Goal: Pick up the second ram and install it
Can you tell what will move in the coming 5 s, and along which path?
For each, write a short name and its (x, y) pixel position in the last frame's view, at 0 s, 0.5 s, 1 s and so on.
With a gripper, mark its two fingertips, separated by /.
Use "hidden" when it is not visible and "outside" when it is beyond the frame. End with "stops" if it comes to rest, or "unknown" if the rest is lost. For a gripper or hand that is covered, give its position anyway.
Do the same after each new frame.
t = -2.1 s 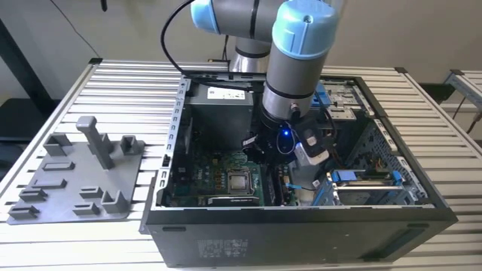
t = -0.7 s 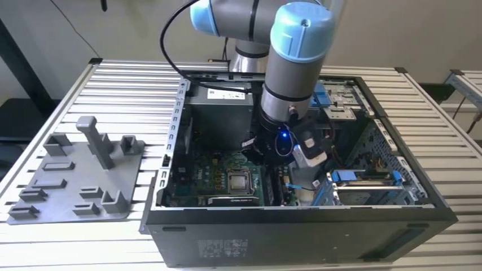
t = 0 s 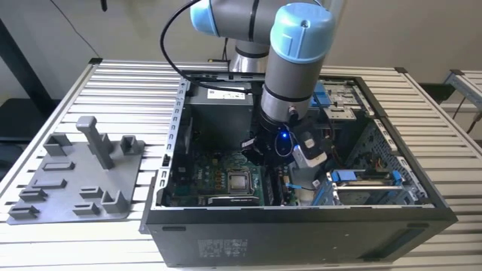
gripper: (270, 173)/(268, 174) (270, 174)/(268, 174) (271, 174)/(266, 174) (272, 169)/(267, 169) (274, 164)/(268, 165) stops

